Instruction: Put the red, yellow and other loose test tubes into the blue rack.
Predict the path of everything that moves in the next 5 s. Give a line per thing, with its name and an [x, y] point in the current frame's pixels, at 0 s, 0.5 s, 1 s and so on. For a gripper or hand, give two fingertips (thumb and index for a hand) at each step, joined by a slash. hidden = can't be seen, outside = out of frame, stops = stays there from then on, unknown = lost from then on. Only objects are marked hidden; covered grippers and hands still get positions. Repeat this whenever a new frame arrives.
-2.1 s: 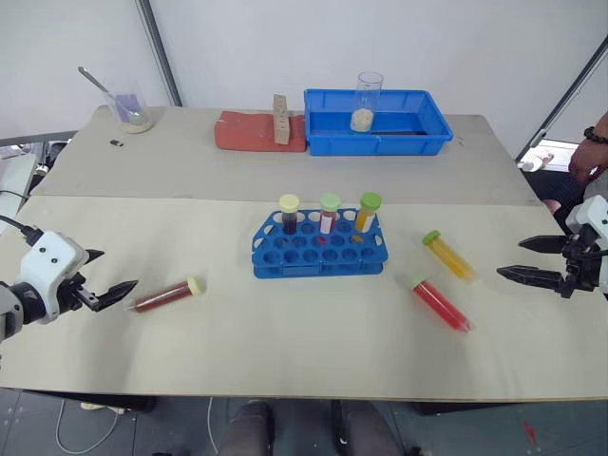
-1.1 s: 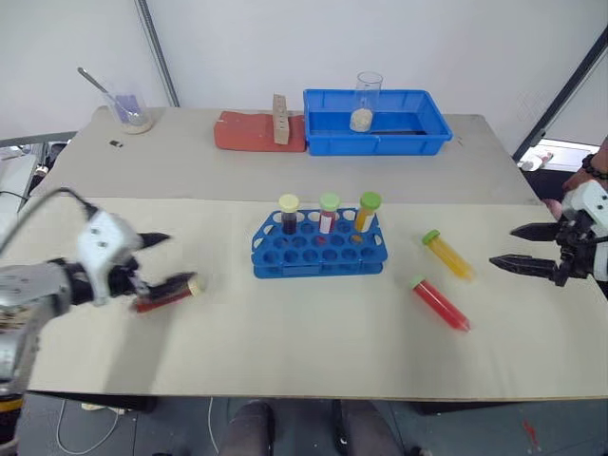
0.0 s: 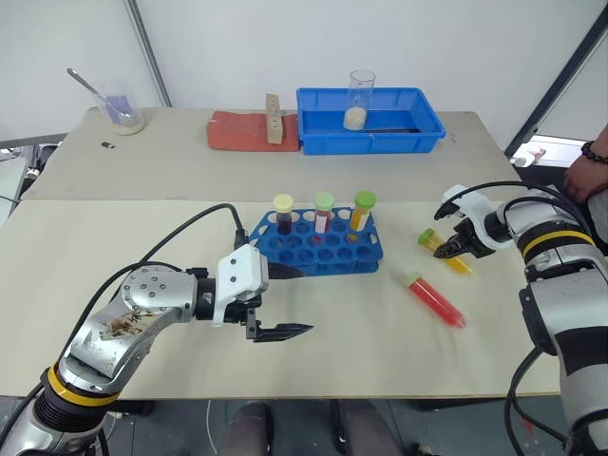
yellow test tube with green cap: [448, 256] [437, 230] [378, 225] [368, 225] [369, 225] [372, 232] [374, 242] [374, 242] [374, 242] [374, 242] hidden
red test tube with light green cap: [441, 304] [441, 304] [441, 304] [441, 304] hidden hidden [441, 304] [442, 304] [431, 304] [394, 287] [355, 249]
left gripper: [314, 327]/[307, 275] [318, 315]/[308, 262] [302, 305]/[295, 252] [306, 303]/[297, 252] [311, 299]/[300, 249] [313, 296]/[300, 248] [310, 314]/[301, 263] [314, 344]/[311, 287] [316, 340]/[313, 284] [304, 323]/[296, 271] [291, 312]/[280, 263]
right gripper: [433, 255]/[434, 218] [423, 233]/[439, 217] [366, 227]/[385, 216] [356, 222]/[376, 215] [356, 221]/[376, 217] [365, 236]/[388, 227] [388, 271]/[415, 252] [419, 299]/[434, 277] [411, 304]/[419, 279] [375, 286]/[390, 271] [340, 243]/[359, 234]
human hand: [565, 185]/[572, 199] outside [573, 192]/[582, 206] [575, 191]/[584, 205] [579, 192]/[587, 205] [580, 194]/[589, 207] [583, 197]/[593, 212] [584, 197]/[593, 213] outside outside outside

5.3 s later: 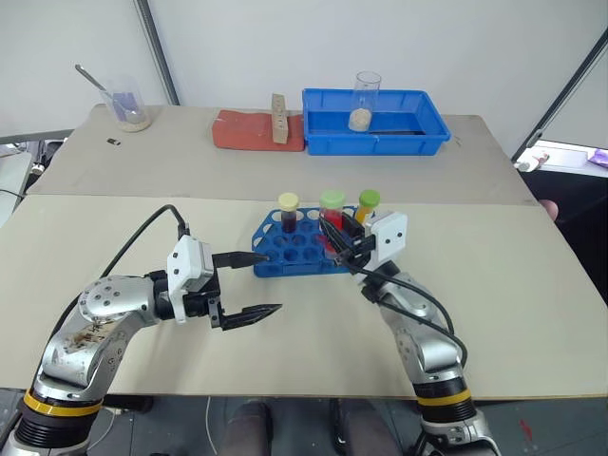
red test tube with light green cap: [332, 225] [332, 226] [334, 234] [335, 242] stops
dark brown test tube with cream cap: hidden hidden hidden [165, 295] [165, 295] [168, 292] [182, 273] [262, 235] [300, 226] [307, 228] [302, 235]
left gripper: [283, 305]/[270, 257] [288, 299]/[274, 253] [291, 288]/[275, 243] [232, 287]/[218, 244] [185, 301]/[179, 263] [185, 304]/[183, 270] [205, 276]/[202, 257] [281, 231]/[271, 213] [316, 221]/[304, 204] [324, 223]/[311, 207] [320, 232]/[300, 210]
right gripper: [319, 218]/[340, 212] [319, 218]/[340, 215] [318, 228]/[343, 225] [323, 283]/[344, 262] [322, 321]/[329, 283] [321, 333]/[325, 294] [329, 330]/[334, 292] [353, 320]/[361, 282] [364, 311]/[376, 276] [368, 303]/[383, 269] [370, 292]/[387, 261]

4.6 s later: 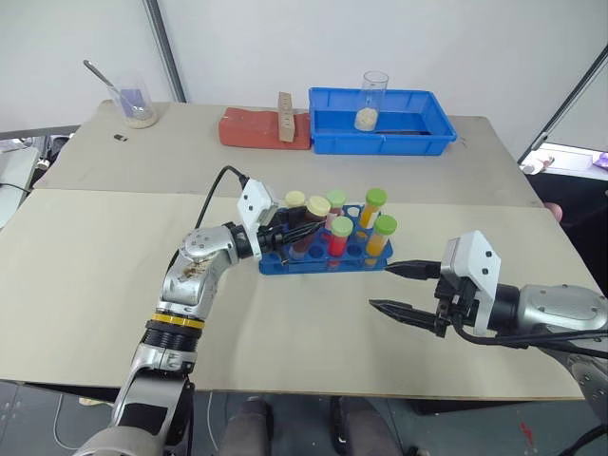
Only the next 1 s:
dark brown test tube with cream cap: [308, 229] [301, 236] [295, 243]
left gripper: [325, 223]/[312, 207] [318, 234]/[297, 210] [312, 245]/[283, 214]
right gripper: [369, 301]/[384, 268] [370, 290]/[388, 259] [371, 279]/[391, 250]

